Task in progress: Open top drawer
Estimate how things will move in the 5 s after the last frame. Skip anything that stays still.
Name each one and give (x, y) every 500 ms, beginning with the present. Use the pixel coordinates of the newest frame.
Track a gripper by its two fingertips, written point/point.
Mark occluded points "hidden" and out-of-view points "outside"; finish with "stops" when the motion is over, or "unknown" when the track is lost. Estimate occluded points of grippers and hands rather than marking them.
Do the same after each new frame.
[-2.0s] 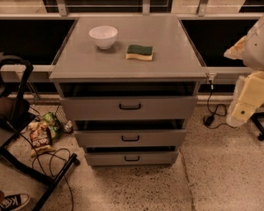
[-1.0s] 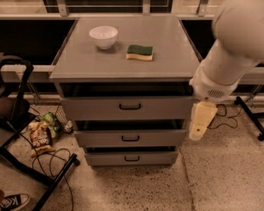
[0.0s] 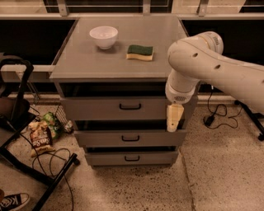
grey drawer with black handle: (129, 101) (129, 101) (129, 101) (130, 104) (130, 110) (130, 112) (130, 115) (130, 116) (130, 118) (130, 120) (130, 121)
gripper with yellow fingers: (171, 130)/(170, 91) (166, 128)/(164, 91) (160, 126)/(160, 93) (165, 124)/(165, 110) (167, 122)/(167, 115) (172, 126)/(171, 119) (173, 131)/(173, 124) (174, 133)/(173, 126) (175, 137)/(175, 130) (177, 142)/(177, 135) (178, 143)/(177, 136)

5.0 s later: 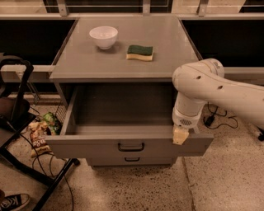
grey drawer with black handle: (130, 121) (130, 121) (130, 121) (130, 121) (130, 124) (130, 128) (130, 131) (130, 134) (131, 138) stops
gripper with yellow fingers: (178, 143)/(177, 136) (178, 146)/(178, 131) (178, 156)/(179, 130) (180, 170)/(181, 131) (181, 174)/(182, 139) (183, 172)/(183, 150) (184, 171)/(184, 161) (186, 176)/(186, 166) (189, 184)/(189, 174) stops

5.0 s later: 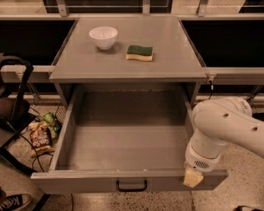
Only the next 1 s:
gripper with yellow fingers: (189, 185)/(189, 174) (197, 188)/(195, 154) (223, 183)/(215, 120)

